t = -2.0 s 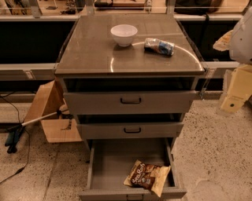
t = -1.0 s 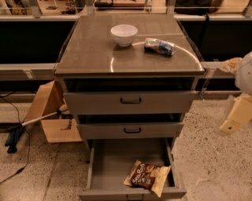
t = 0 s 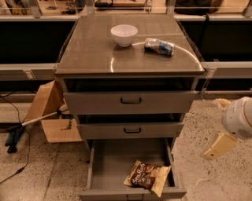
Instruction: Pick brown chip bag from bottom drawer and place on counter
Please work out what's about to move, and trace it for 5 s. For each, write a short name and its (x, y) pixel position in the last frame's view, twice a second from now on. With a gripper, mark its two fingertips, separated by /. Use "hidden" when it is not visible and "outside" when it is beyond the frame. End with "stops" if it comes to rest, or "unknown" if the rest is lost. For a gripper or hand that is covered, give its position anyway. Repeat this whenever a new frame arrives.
robot gripper with yellow fingers: (214, 102)/(204, 157) (209, 108)/(199, 161) (203, 114)/(195, 164) (200, 122)/(190, 169) (194, 133)/(182, 176) (181, 140)/(176, 180) (168, 144)/(173, 185) (168, 146)/(173, 186) (169, 147)/(171, 187) (170, 149)/(169, 187) (171, 153)/(167, 188)

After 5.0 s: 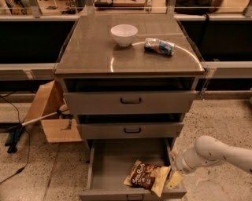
brown chip bag: (148, 177) (148, 177) (148, 177) (148, 177) (148, 177) (148, 177) (147, 177) (148, 175) (149, 172) stops
robot gripper with yellow fingers: (171, 153)/(167, 188) (172, 158)/(165, 191) (173, 159)/(164, 192) (172, 160)/(163, 190) (168, 159)/(159, 187) (164, 159)/(157, 184) (162, 161)/(155, 182) (160, 164)/(156, 177) (158, 167)/(156, 172) stops

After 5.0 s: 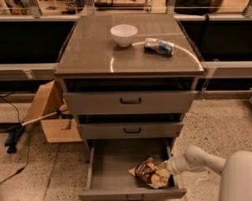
brown chip bag: (150, 173) (150, 169) (148, 162) (146, 153) (144, 143) (142, 139) (137, 129) (131, 114) (124, 96) (118, 79) (115, 65)
robot gripper with yellow fingers: (157, 168)/(155, 172) (156, 164)/(154, 169) (154, 157)/(152, 162) (152, 147)/(150, 152) (150, 137)/(148, 142) (148, 134)/(146, 138) (144, 122)/(141, 128) (138, 106)/(135, 112) (131, 87)/(127, 94) (124, 69)/(120, 77) (120, 52)/(117, 59)

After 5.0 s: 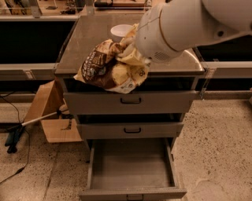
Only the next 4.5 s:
brown chip bag: (115, 65) (119, 48) (120, 42) (127, 41) (133, 42) (136, 43) (135, 42) (136, 43) (136, 44) (135, 45)
white bowl: (124, 35) hidden hidden (124, 35) (124, 35) (123, 34) (121, 33) stops
robot gripper with yellow fingers: (120, 52)/(117, 59) (123, 33)/(120, 40) (123, 27)/(120, 33) (130, 27)/(127, 32) (136, 28)/(133, 34) (140, 29)/(138, 35) (144, 30)/(141, 35) (145, 31)/(143, 36) (145, 29)/(143, 38) (144, 27)/(143, 40)

